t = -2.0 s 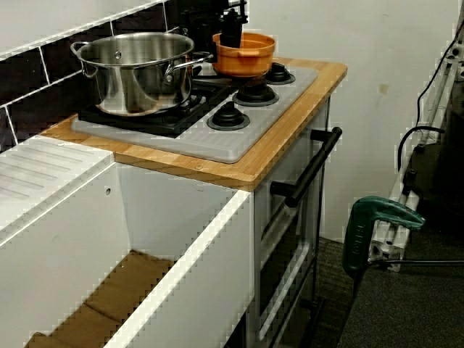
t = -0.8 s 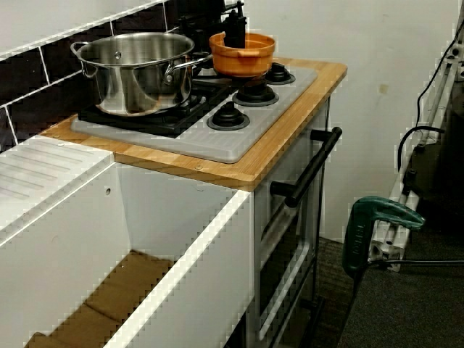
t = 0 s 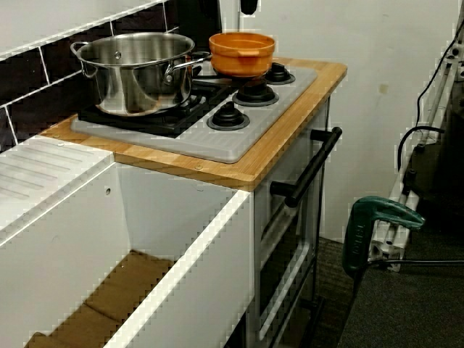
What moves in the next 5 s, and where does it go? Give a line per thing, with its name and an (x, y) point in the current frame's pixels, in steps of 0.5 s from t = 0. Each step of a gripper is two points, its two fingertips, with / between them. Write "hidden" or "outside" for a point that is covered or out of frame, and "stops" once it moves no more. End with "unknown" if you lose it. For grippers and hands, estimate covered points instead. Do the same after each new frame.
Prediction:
orange bowl with handles: (242, 54) (242, 54) (242, 54) (244, 55) (245, 46) (244, 23) (237, 7) (221, 4) (206, 1) (184, 0) (157, 0)
black robot gripper: (209, 15)/(249, 13) (206, 26)/(244, 25) (203, 38)/(240, 37) (209, 46)/(231, 46) (212, 42)/(224, 42) (210, 17)/(219, 17) (204, 3)/(211, 2) (190, 3)/(197, 1) (176, 2)/(183, 0) outside outside

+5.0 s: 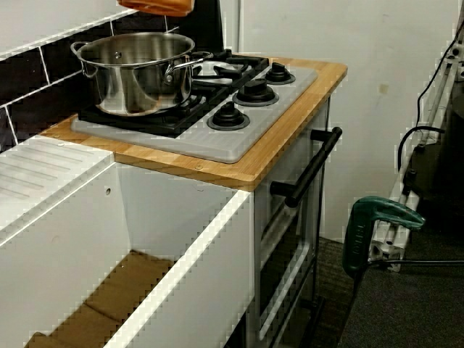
orange bowl with handles: (157, 0) (156, 0) (145, 0) (134, 0) (124, 0) (115, 0) hidden hidden hidden hidden hidden

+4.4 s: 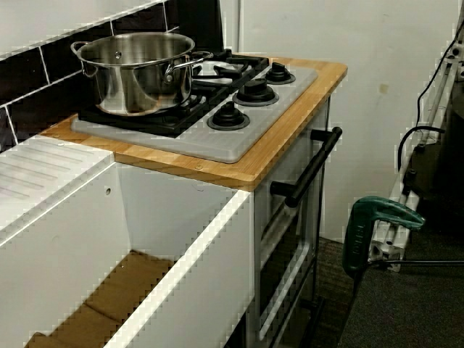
orange bowl with handles: hidden hidden (228, 0) (231, 12) (237, 33) (242, 50) (241, 51) (240, 53) stops

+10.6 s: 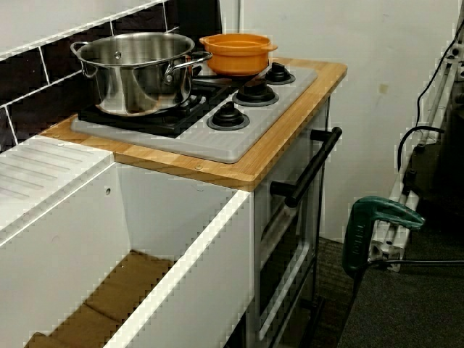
orange bowl with handles: (239, 54) (239, 54) (239, 54) (239, 54) (239, 54) (239, 54) (239, 54) (238, 52) (234, 40) hidden hidden
black robot gripper: outside outside outside outside (258, 15)/(295, 12) (252, 32)/(289, 30) (246, 49)/(282, 47) (257, 55)/(276, 56) (260, 38)/(272, 39) outside outside

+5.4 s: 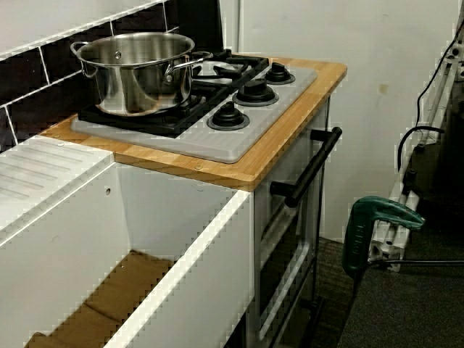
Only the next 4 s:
orange bowl with handles: hidden hidden (137, 0) hidden hidden hidden (221, 10) (219, 24) (217, 37)
black robot gripper: outside outside (172, 2)/(181, 4) outside outside outside (249, 15)/(258, 15) (246, 29)/(255, 30) (243, 43)/(252, 45)

